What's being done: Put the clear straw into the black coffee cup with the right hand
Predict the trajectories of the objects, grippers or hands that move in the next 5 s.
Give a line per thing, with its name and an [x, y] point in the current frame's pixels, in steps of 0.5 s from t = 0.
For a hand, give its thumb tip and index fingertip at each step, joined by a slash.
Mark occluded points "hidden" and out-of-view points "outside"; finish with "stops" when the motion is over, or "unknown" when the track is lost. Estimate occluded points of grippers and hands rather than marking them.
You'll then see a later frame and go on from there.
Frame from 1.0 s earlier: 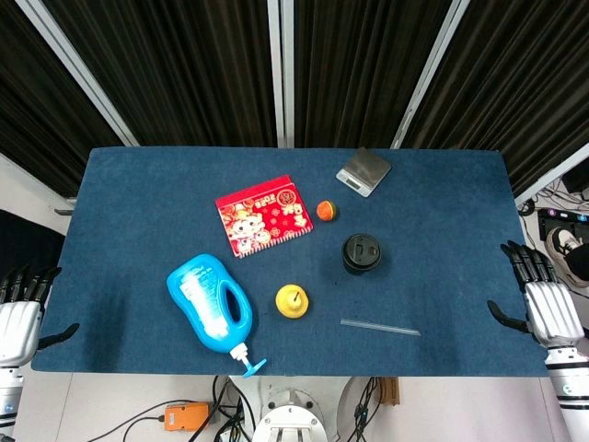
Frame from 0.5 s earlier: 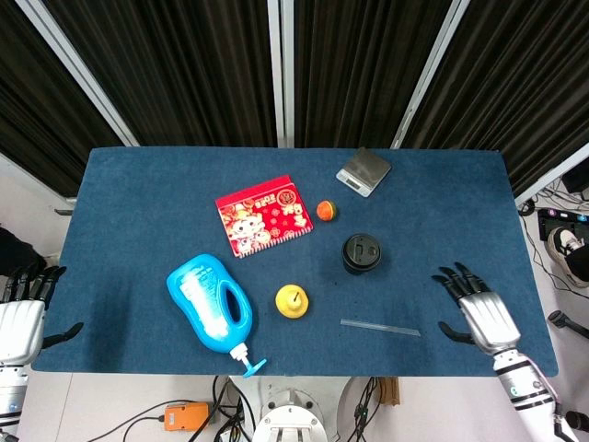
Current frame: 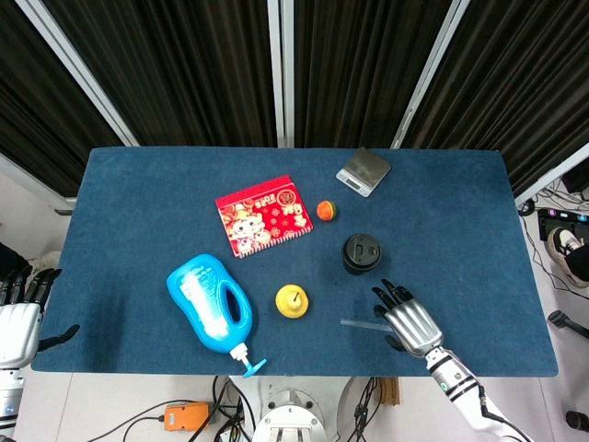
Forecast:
clear straw: [380, 328] [380, 328] [380, 328] [378, 321] [373, 287] [364, 239] [360, 237] [360, 239] [364, 240] [371, 246] [375, 251]
right robot hand: [387, 337]/[376, 312] [377, 331]/[367, 315] [376, 331]/[366, 316] [372, 325]/[365, 311] [367, 294]/[366, 281] [366, 254]/[362, 235] [362, 250]/[359, 233] [360, 250]/[357, 234] [364, 251]/[364, 236] [374, 254]/[372, 234] [401, 254]/[399, 212]

